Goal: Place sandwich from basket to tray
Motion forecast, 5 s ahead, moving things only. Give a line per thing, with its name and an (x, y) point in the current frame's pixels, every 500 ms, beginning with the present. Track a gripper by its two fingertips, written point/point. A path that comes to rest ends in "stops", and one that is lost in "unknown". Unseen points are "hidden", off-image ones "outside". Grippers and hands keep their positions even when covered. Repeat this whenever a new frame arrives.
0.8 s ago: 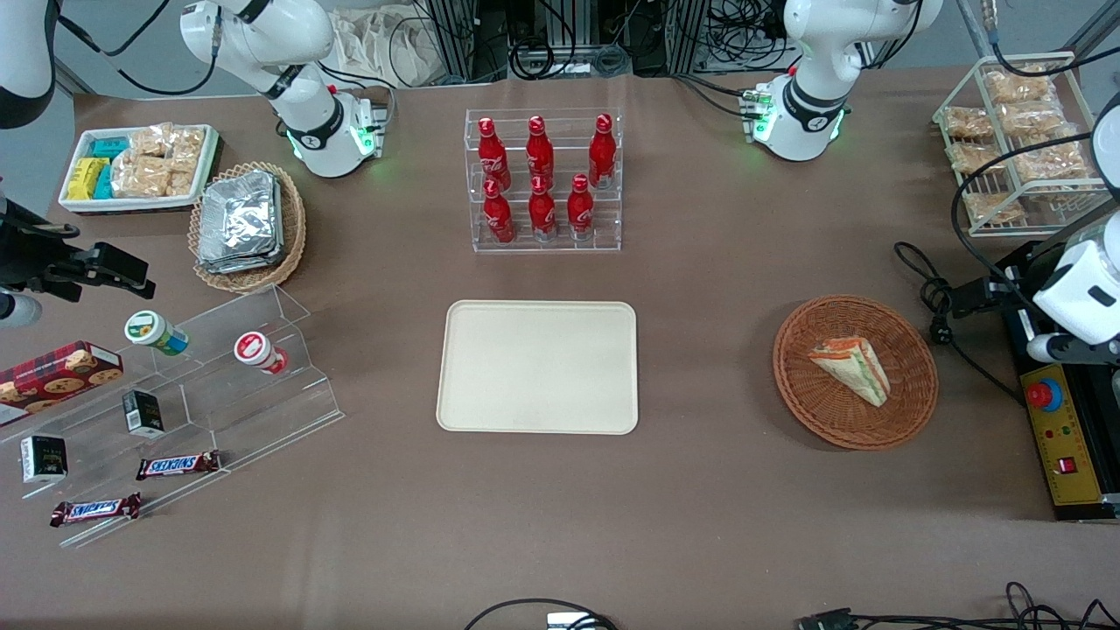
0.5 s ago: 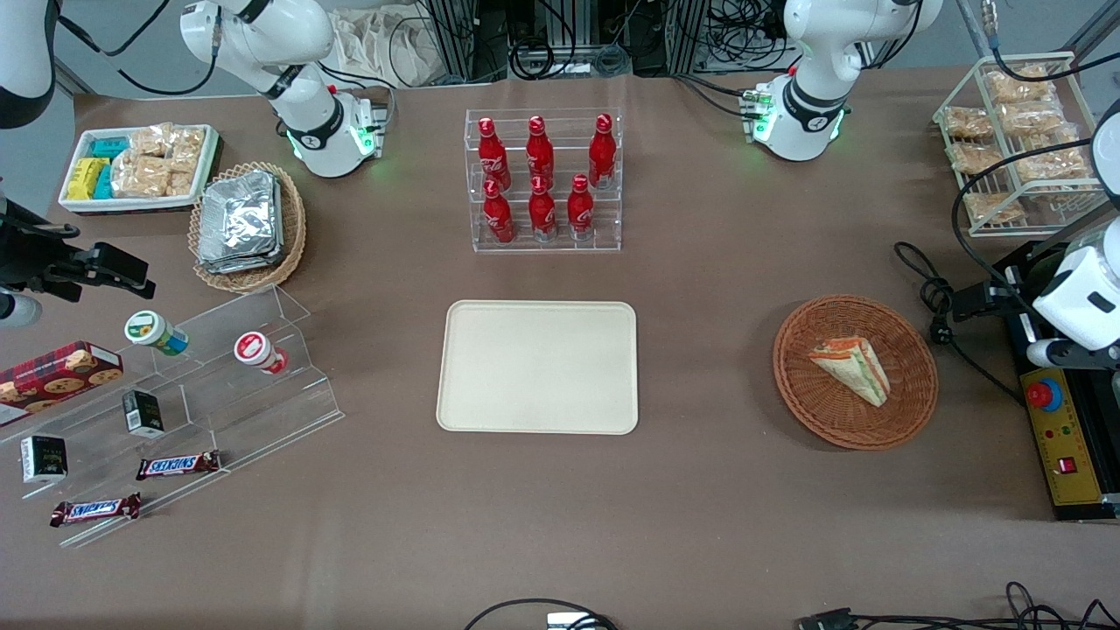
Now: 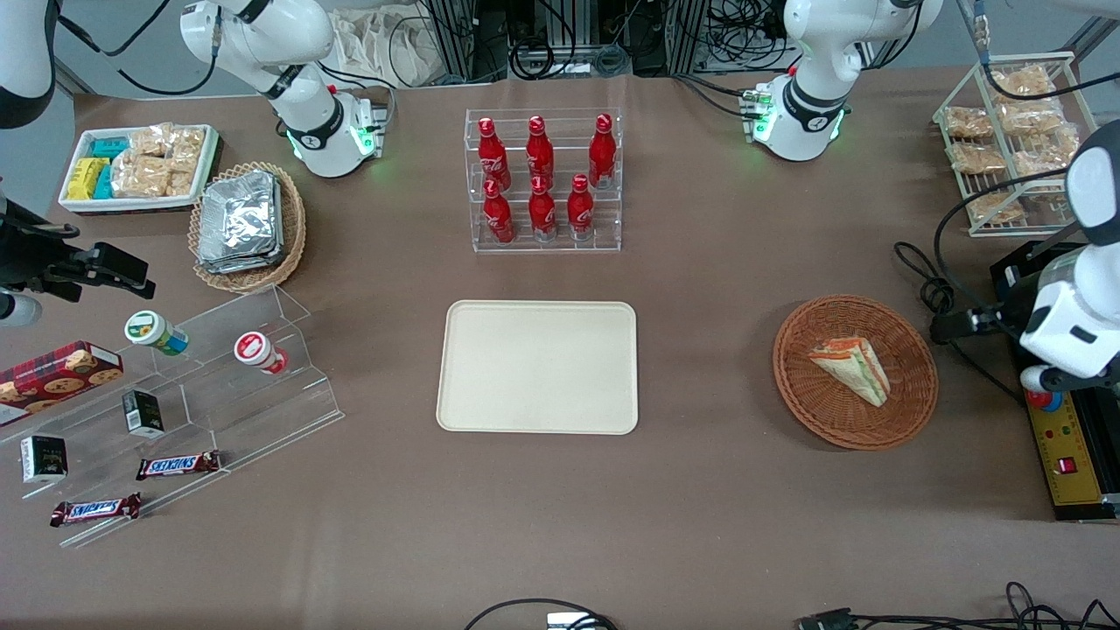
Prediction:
wrapped triangular sandwich: (852, 367) (852, 367) (852, 367) (852, 367) (860, 371) (867, 378) hidden hidden hidden (613, 360) (613, 360)
gripper: (944, 334)/(1007, 320) (899, 377)/(932, 337) (860, 369)/(886, 330) (847, 369)/(873, 332) (852, 373)/(865, 353) (871, 376)/(878, 367) (729, 369)/(738, 366) (617, 346)/(626, 346) (600, 354)/(627, 354) (630, 397)/(683, 379) (797, 393)/(852, 369)

